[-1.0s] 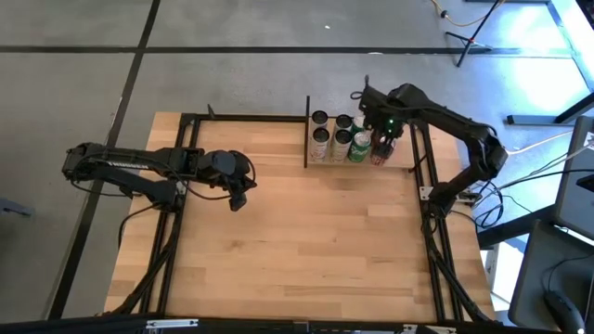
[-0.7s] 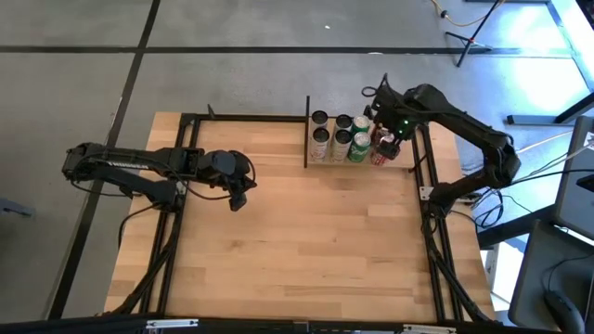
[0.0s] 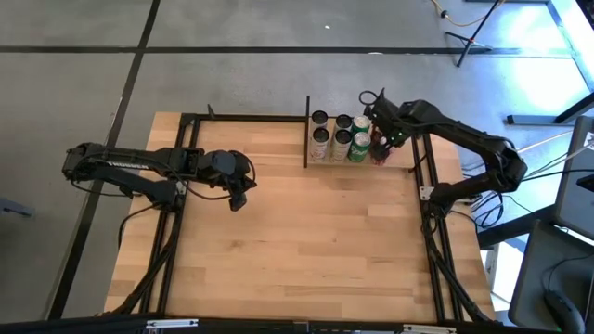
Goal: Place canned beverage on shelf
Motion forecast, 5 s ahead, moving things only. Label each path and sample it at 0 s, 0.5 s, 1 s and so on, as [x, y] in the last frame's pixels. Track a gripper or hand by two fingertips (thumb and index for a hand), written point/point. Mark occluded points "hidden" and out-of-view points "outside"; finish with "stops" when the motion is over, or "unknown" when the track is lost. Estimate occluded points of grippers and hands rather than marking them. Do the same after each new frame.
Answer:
human hand (passer-by's own right) on the left: outside outside [31, 240]/[30, 250] [72, 220]/[62, 228] [101, 127]/[98, 137] [151, 91]/[145, 103] [156, 43]/[149, 51] [174, 20]/[169, 27] outside outside outside
robot's left gripper: [257, 185]/[257, 185] [257, 185]/[257, 185] [257, 185]/[257, 185] [257, 185]/[257, 185] [257, 185]/[257, 185] [265, 182]/[265, 183] [258, 172]/[258, 172] [236, 170]/[236, 170] [241, 170]/[241, 170] [228, 179]/[228, 179] [224, 188]/[224, 188]
robot's right gripper: [379, 151]/[395, 138] [383, 153]/[392, 142] [379, 153]/[384, 140] [380, 152]/[387, 134] [376, 147]/[385, 129] [346, 143]/[354, 126] [335, 161]/[335, 158] [335, 161]/[335, 160] [337, 180]/[338, 179] [350, 181]/[351, 179] [369, 176]/[369, 174]

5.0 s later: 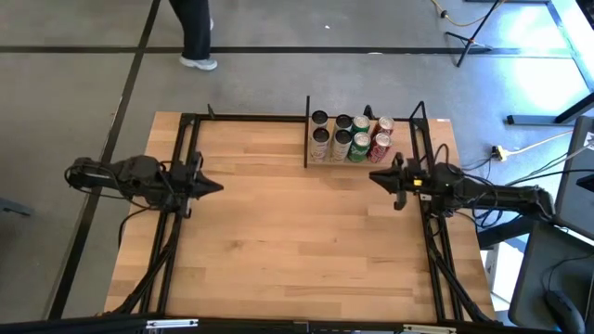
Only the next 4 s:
middle human hand (passer-by's own left): outside outside outside outside outside [117, 89]/[125, 93] [68, 148]/[79, 153] [71, 248]/[84, 244] outside
robot's left gripper: [224, 188]/[224, 188] [220, 189]/[220, 189] [230, 196]/[230, 196] [233, 201]/[233, 201] stops

